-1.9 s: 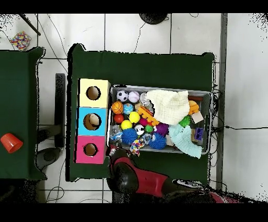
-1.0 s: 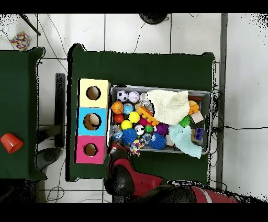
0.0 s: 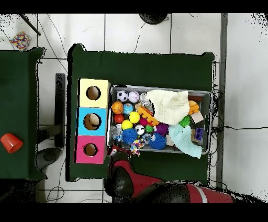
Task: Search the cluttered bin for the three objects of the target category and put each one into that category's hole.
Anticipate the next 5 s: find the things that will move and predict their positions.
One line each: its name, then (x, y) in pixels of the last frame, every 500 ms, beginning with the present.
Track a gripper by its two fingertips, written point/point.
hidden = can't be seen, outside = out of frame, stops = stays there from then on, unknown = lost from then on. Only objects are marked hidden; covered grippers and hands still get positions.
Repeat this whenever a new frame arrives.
crumpled clear plastic bottle with blue label: (117, 134) (117, 133) (118, 130) (119, 126) (114, 123) (109, 122) (105, 123) (98, 123) (95, 132) (97, 139) (101, 139)
gripper: (120, 141)/(120, 142) (120, 141)/(120, 142) (121, 139)/(121, 139) (122, 134)/(123, 134) (119, 129)/(119, 129) (109, 131)/(110, 131) (108, 131)/(108, 131) (103, 131)/(103, 131) (96, 137)/(96, 137) (102, 151)/(102, 151) (105, 147)/(106, 147)

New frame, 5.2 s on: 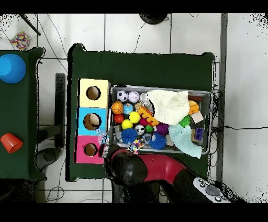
crumpled clear plastic bottle with blue label: (103, 137) (105, 129) (104, 126) (100, 123) (96, 122) (94, 122) stops
gripper: (107, 145)/(108, 145) (108, 137)/(108, 137) (107, 133)/(108, 133) (106, 131)/(106, 131) (101, 130)/(101, 130) (97, 129)/(97, 129) (94, 130)/(95, 130) (94, 130)/(95, 130) (91, 129)/(98, 130) stops

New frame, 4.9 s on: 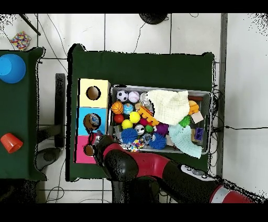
gripper: (91, 129)/(99, 130) (100, 138)/(109, 139) (109, 142)/(118, 144) (124, 131)/(132, 134) (135, 123)/(144, 126) (144, 120)/(152, 124) (150, 120)/(159, 125) (152, 120)/(160, 125) (152, 120)/(160, 125) (153, 120)/(162, 125) (159, 117)/(167, 121)

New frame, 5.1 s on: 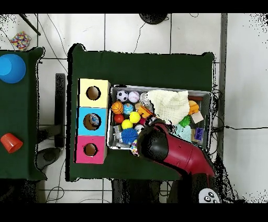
gripper: (160, 116)/(167, 120) (160, 115)/(168, 118) (159, 116)/(167, 119) (163, 120)/(171, 123) (162, 124)/(170, 126) (160, 124)/(167, 126) (160, 121)/(168, 123) (160, 116)/(168, 118) (160, 114)/(167, 116) stops

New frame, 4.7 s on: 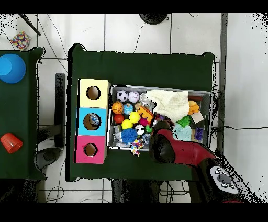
gripper: (159, 114)/(167, 116) (159, 114)/(167, 116) (159, 114)/(167, 116) (159, 114)/(167, 116) (159, 114)/(167, 115) (165, 111)/(173, 113) (167, 103)/(175, 105) (167, 100)/(175, 101) (169, 100)/(177, 101) (170, 98)/(178, 100) (169, 104)/(177, 104)

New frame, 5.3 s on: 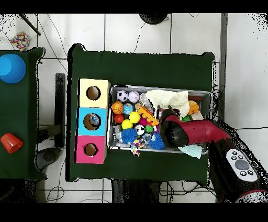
cream cloth: (169, 104) (166, 103) (165, 103) (165, 103) (165, 103) (165, 103) (161, 102) (156, 102) (149, 102) (144, 105) (141, 106)
gripper: (162, 106)/(170, 106) (156, 104)/(163, 103) (154, 103)/(162, 102) (154, 103)/(162, 102) (158, 104)/(158, 104) (158, 104)/(158, 104) (156, 103)/(156, 103) (147, 103)/(147, 103) (139, 105)/(139, 105) (130, 111)/(130, 111) (128, 110)/(128, 110)

